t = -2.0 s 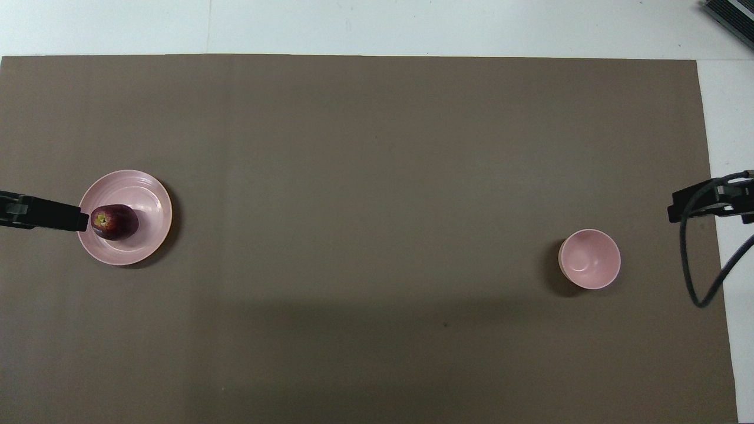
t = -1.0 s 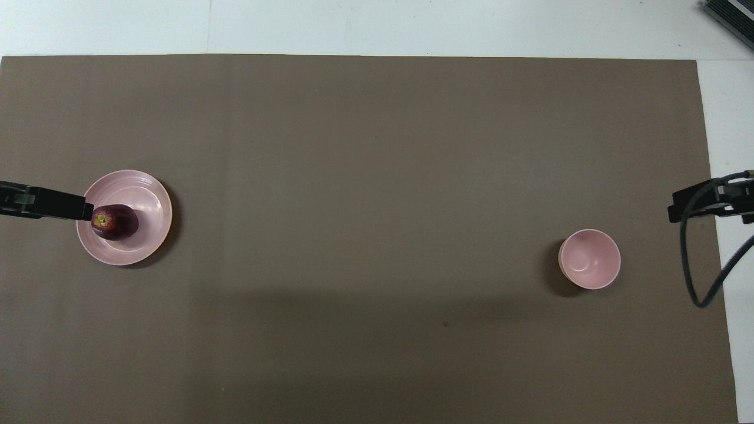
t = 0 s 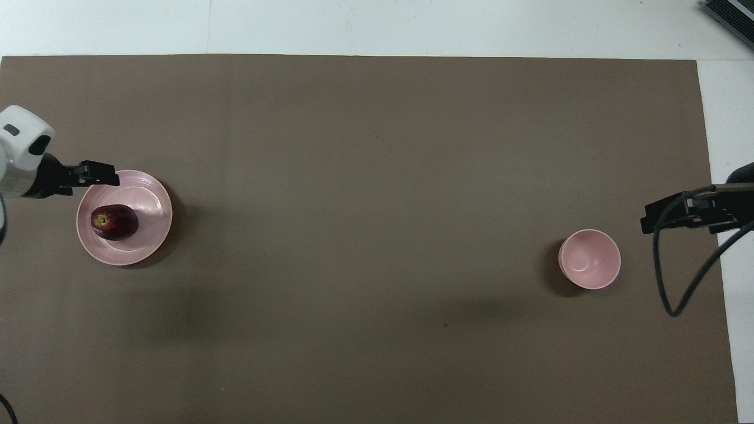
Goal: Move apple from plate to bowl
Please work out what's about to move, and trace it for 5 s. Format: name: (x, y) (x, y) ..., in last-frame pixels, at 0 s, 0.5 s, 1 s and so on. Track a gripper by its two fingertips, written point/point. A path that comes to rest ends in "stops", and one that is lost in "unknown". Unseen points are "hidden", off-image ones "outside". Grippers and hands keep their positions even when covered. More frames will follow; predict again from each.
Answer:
dark red apple: (114, 221) (120, 229) (123, 233) (125, 234) (129, 226) (140, 192) (182, 176) (245, 179) (309, 188) (328, 199) (342, 215)
robot's left gripper: (109, 177)/(64, 186) (139, 203)/(98, 214) (143, 218)/(101, 230) (145, 229)/(104, 241) (138, 227)/(109, 235) (138, 187)/(114, 200) (187, 164)/(169, 181) (241, 170)/(227, 190) (311, 178)/(298, 199) (332, 189)/(317, 209) (349, 209)/(331, 226)
robot's right gripper: (711, 227)/(648, 226) (652, 224)/(592, 224) (606, 233)/(549, 229) (590, 243)/(535, 235) (568, 242)/(516, 229) (544, 249)/(496, 228) (483, 249)/(446, 210) (437, 228)/(414, 178) (388, 232)/(369, 180) (375, 237)/(356, 184) (362, 235)/(348, 180)

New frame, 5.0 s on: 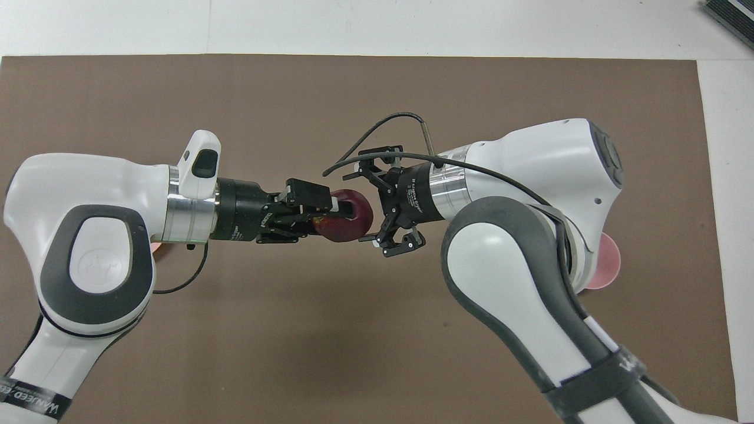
dark red apple: (343, 216) (341, 214) (342, 212) (369, 200) (443, 190) (534, 198) (588, 231) (590, 258) stops
robot's left gripper: (349, 209)/(331, 226) (346, 207)/(328, 224) (342, 200)/(317, 228) (237, 193)/(203, 218) (146, 183)/(93, 199) (103, 210)/(34, 208) (55, 225)/outside (69, 230)/outside (133, 223)/(68, 227) (153, 218)/(85, 222) (95, 208)/(20, 216)
robot's right gripper: (362, 235)/(347, 180) (353, 233)/(341, 190) (352, 232)/(341, 191) (375, 216)/(366, 176) (456, 200)/(437, 164) (554, 194)/(523, 172) (609, 227)/(575, 214) (608, 252)/(576, 241) (616, 253)/(574, 239) (650, 212)/(601, 203) (719, 195)/(656, 189)

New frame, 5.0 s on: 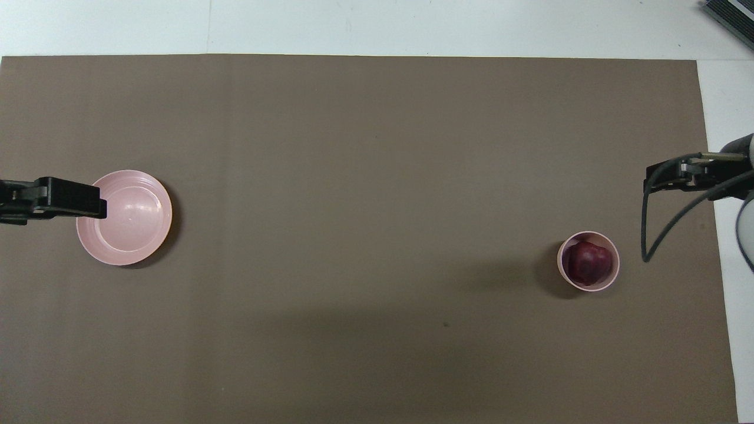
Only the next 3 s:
robot's left gripper: (98, 209)/(23, 216) (57, 217)/outside stops
robot's right gripper: (713, 194)/(652, 187) (736, 203)/(670, 195) (737, 202)/(671, 197) (753, 211)/(683, 209) stops

